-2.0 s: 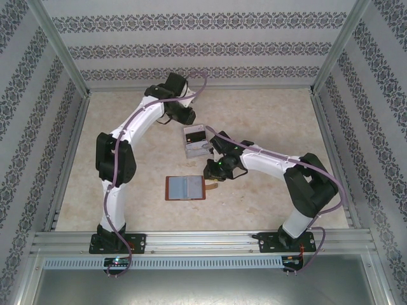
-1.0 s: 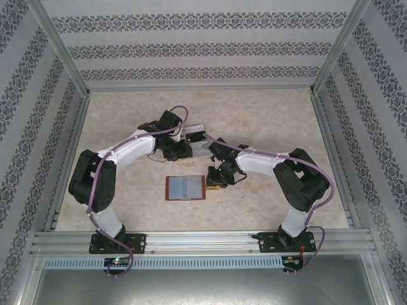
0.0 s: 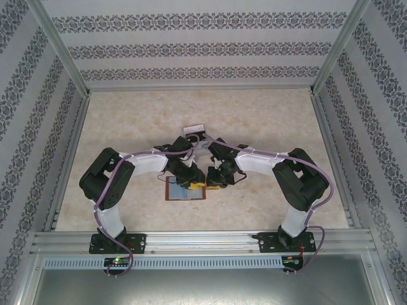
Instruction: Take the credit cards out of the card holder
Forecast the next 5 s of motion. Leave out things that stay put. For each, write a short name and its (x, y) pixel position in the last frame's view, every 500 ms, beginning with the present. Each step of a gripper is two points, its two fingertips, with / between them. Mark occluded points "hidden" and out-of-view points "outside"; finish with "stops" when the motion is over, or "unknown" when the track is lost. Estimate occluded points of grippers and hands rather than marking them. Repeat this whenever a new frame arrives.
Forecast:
robot's left gripper: (202, 188)/(206, 186) (198, 189)/(203, 188) (188, 188)/(196, 188) (180, 187)/(189, 189) (173, 191)/(182, 193) (169, 190)/(179, 192) (175, 185)/(184, 185) (193, 185)/(199, 183) (192, 186)/(198, 183) (190, 187)/(194, 186) (189, 188)/(193, 186)
robot's right gripper: (207, 186)/(211, 187) (207, 186)/(211, 187) (207, 186)/(211, 187) (207, 186)/(211, 187) (207, 186)/(210, 187) (206, 185)/(210, 186) (204, 185)/(208, 186) (198, 184)/(201, 185) stops

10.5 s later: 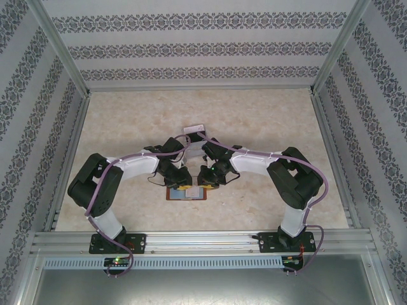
pale pink credit card: (193, 186) (191, 186) (191, 186) (191, 186) (192, 186) (193, 186) (190, 187) (184, 187) (186, 170) (189, 149) (193, 128)
robot's left gripper: (189, 188)/(192, 187) (188, 186)/(192, 185) (187, 185)/(191, 184) (187, 186)/(191, 185) (187, 188)/(191, 186) (189, 188)/(191, 187) (189, 186)/(189, 186) (183, 185)/(184, 185) (181, 174)/(181, 174) (185, 158)/(185, 158) (191, 130)/(191, 130)
robot's right gripper: (198, 185)/(202, 186) (198, 185)/(202, 186) (198, 185)/(202, 186) (198, 185)/(202, 186) (198, 185)/(202, 186) (198, 185)/(202, 186) (198, 185)/(202, 186) (198, 185)/(202, 186) (199, 182)/(202, 183) (214, 171)/(217, 172) (218, 173)/(221, 174)

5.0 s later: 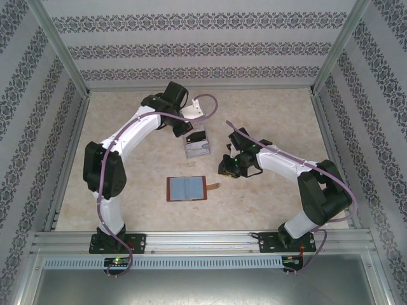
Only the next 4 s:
robot's left gripper: (191, 129)/(191, 129) (195, 118)/(195, 118) (195, 125)/(195, 125) (194, 126)/(195, 127) (188, 119)/(193, 128) (143, 126)/(163, 134) (121, 147)/(142, 147) (124, 146)/(144, 146) (126, 141)/(147, 143)
robot's right gripper: (218, 173)/(221, 174) (218, 173)/(222, 174) (218, 176)/(222, 177) (218, 177)/(222, 178) (225, 168)/(229, 170) (254, 143)/(275, 148) (265, 137)/(286, 139) (263, 138)/(284, 139) (263, 135)/(284, 136)

